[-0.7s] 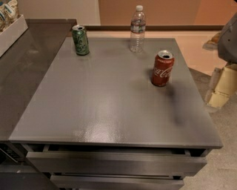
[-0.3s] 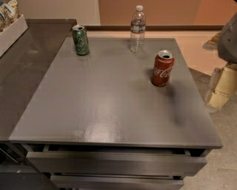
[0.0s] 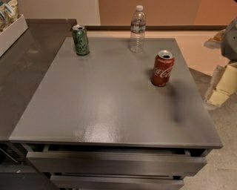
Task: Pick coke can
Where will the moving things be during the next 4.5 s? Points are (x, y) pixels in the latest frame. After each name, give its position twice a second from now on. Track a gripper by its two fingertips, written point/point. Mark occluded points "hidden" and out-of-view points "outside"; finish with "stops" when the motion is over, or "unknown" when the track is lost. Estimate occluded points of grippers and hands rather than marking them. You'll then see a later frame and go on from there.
red coke can: (163, 69) (163, 69) (163, 69) (163, 69) (163, 69) (163, 69) (163, 69) (162, 65) (162, 62) (162, 60)
robot gripper: (208, 106)/(206, 45) (197, 97)/(200, 42) (185, 89)/(192, 40) (175, 84)/(184, 40) (170, 80)/(180, 42) (166, 79)/(176, 45) (163, 82)/(171, 48) (160, 76)/(168, 49) (158, 70)/(164, 50) (156, 66)/(162, 50)

